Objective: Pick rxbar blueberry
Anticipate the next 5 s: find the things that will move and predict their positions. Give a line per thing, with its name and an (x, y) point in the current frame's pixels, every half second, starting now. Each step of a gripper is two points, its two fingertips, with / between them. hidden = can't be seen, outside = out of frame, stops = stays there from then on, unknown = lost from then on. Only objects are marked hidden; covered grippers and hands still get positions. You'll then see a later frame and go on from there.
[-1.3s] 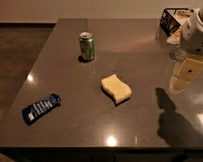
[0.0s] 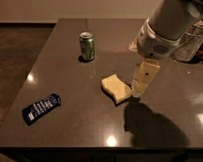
dark blue RXBAR snack bar: (41, 109) (41, 109) (41, 109) (41, 109) (41, 109) (41, 109) (41, 109) (41, 110) (44, 109) (50, 96) (56, 80)
robot gripper: (136, 95)/(130, 48) (111, 104)/(105, 58) (86, 113)/(80, 68) (71, 117)/(66, 73) (62, 121)/(57, 78) (56, 125)/(51, 84) (51, 121)/(46, 93) (47, 116)/(43, 101) (48, 111)/(45, 101) (53, 98)/(51, 87) (58, 84)/(56, 72)

